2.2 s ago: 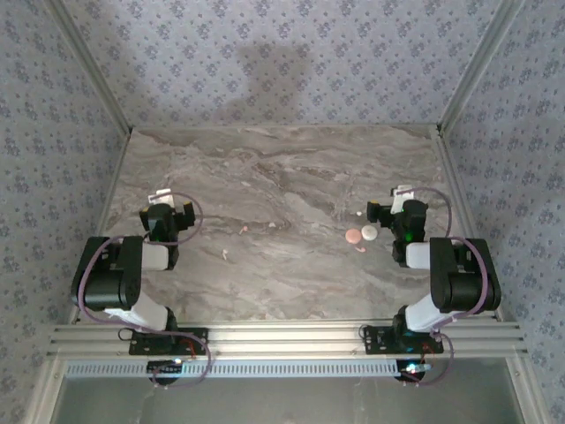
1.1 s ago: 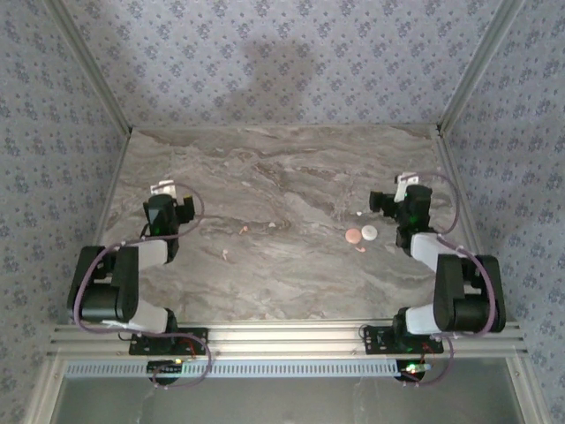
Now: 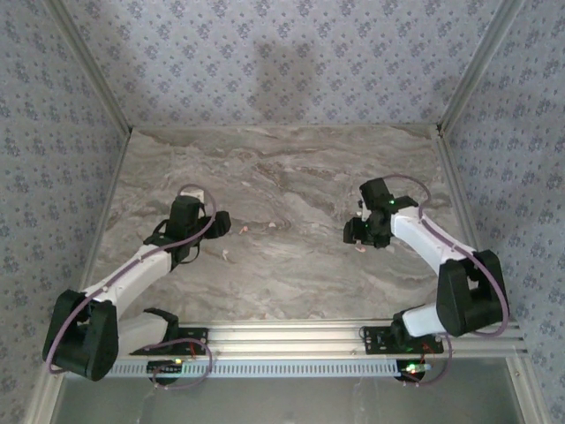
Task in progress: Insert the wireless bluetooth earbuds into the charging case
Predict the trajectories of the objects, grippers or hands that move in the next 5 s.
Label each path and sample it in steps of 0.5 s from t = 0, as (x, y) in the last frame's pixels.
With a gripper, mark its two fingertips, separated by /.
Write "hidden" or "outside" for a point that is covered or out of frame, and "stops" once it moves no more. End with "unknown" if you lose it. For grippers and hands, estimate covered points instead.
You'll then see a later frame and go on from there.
pink charging case: hidden (353, 236) (351, 236) (350, 235) (349, 236) (338, 231) (312, 218) (285, 205) (272, 202) (267, 206) (262, 210)
robot's left gripper: (203, 221)/(225, 217) (202, 221)/(224, 217) (201, 221)/(224, 217) (202, 224)/(224, 220) (202, 224)/(225, 220) (203, 224)/(225, 221) (231, 214)/(246, 219) (256, 217)/(267, 229) (258, 211)/(269, 225) (256, 209)/(267, 220) (259, 212)/(266, 219)
robot's right gripper: (349, 239)/(367, 242) (345, 239)/(364, 241) (339, 234)/(358, 235) (340, 233)/(360, 230) (336, 238)/(355, 233) (341, 238)/(354, 235) (312, 216)/(323, 215) (275, 203)/(283, 202) (263, 207)/(269, 206) (259, 210)/(265, 209) (257, 212)/(264, 212)

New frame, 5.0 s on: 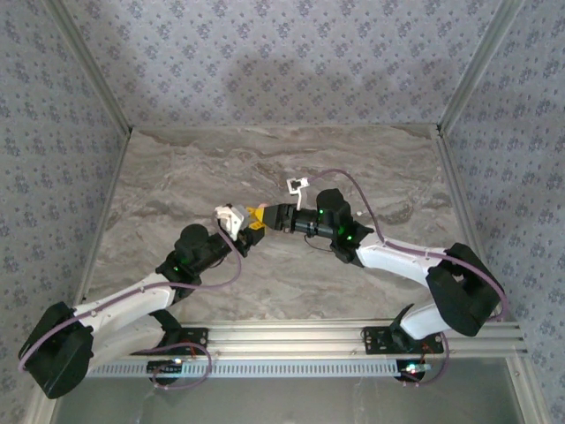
pink charging case: (262, 210) (267, 217) (273, 224) (279, 229) (281, 230) (286, 232) (286, 239) (282, 245) stops
robot's left gripper: (258, 212)/(266, 219) (261, 219)/(264, 223) (274, 225)/(276, 231) (277, 230)/(278, 236) (279, 232)/(280, 238) (277, 224)/(280, 240) (275, 240)/(277, 258) stops
robot's right gripper: (257, 212)/(264, 212) (278, 211)/(288, 202) (298, 239)/(300, 221) (291, 239)/(290, 222) (287, 237)/(285, 227) (291, 234)/(291, 232) (293, 244)/(293, 241) (288, 249)/(288, 246) stops

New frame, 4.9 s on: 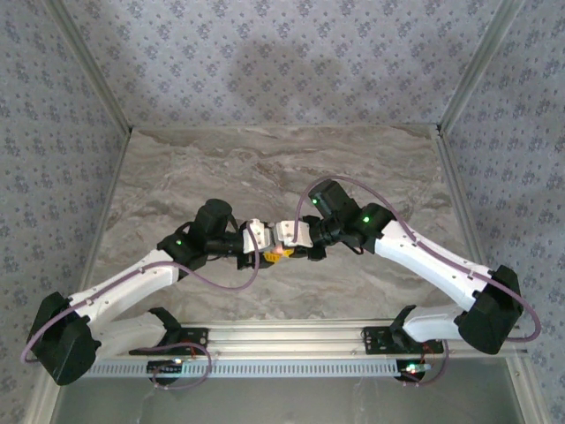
pink charging case: (281, 246) (281, 245) (281, 243) (280, 241) (279, 242) (280, 242) (281, 240) (279, 239) (278, 234) stops
robot's left gripper: (279, 241)/(280, 256) (278, 241)/(280, 258) (278, 246)/(279, 253) (277, 243)/(279, 256) (278, 241)/(279, 252) (278, 244)/(279, 250) (278, 245)/(279, 251) (277, 244)/(278, 249) (277, 234)/(279, 239) stops
robot's right gripper: (285, 251)/(284, 248) (284, 250)/(284, 246) (284, 248)/(283, 242) (283, 245)/(283, 240) (283, 245)/(283, 241) (283, 248)/(282, 237) (291, 229)/(293, 215) (306, 211)/(313, 199) (354, 238)/(367, 243) (358, 250)/(371, 257) (356, 244)/(367, 250)

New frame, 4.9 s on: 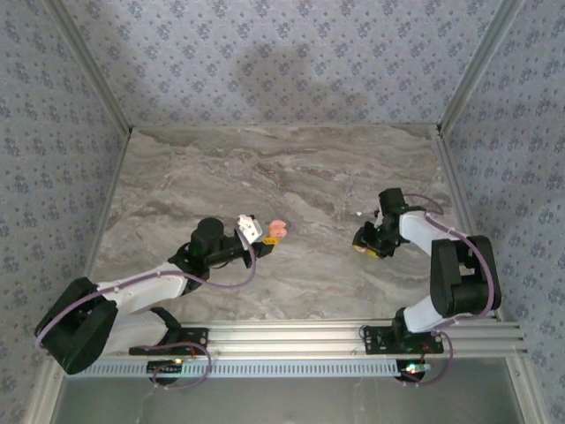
robot's right gripper: (356, 245)/(367, 251) (350, 236)/(359, 241) (352, 227)/(362, 231) (352, 240)/(363, 243) (343, 237)/(352, 239) (346, 236)/(357, 236) (345, 243)/(356, 242) (347, 244)/(356, 243) stops

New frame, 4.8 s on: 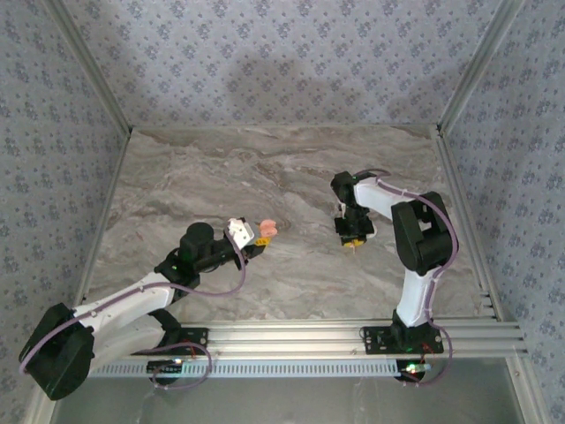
pink charging case: (268, 228) (272, 230) (282, 227) (287, 220) stops
pink earbud: (353, 247) hidden hidden (294, 216) (292, 216) (289, 216) (288, 216) (288, 216) stops
robot's left gripper: (266, 233)/(268, 238) (269, 234)/(272, 238) (281, 231)/(284, 235) (288, 223)/(290, 228) (287, 223)/(290, 227) (287, 221)/(289, 226) (286, 220)/(288, 224) (286, 220)/(288, 224) (286, 221)/(288, 226) stops
robot's right gripper: (349, 245)/(355, 244) (344, 234)/(349, 234) (319, 208)/(324, 207) (300, 205)/(304, 202) (292, 208)/(296, 206) (291, 212)/(295, 210) (289, 213)/(293, 211) (288, 215)/(292, 212) (289, 218)/(293, 215) (290, 221)/(294, 217) (290, 224)/(295, 220)

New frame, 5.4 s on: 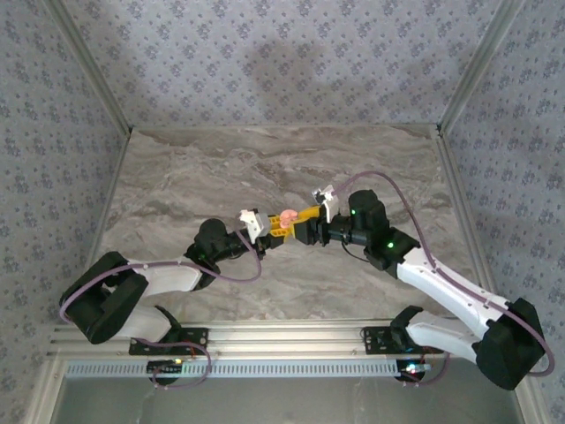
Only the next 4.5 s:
robot's right gripper: (290, 224)/(299, 216) (297, 223)/(306, 214) (296, 221)/(300, 217) (294, 223)/(297, 221) (296, 220)/(303, 215) (288, 220)/(302, 215) (286, 226)/(302, 220) (296, 222)/(311, 217) (297, 219)/(309, 214) (295, 215)/(299, 213)

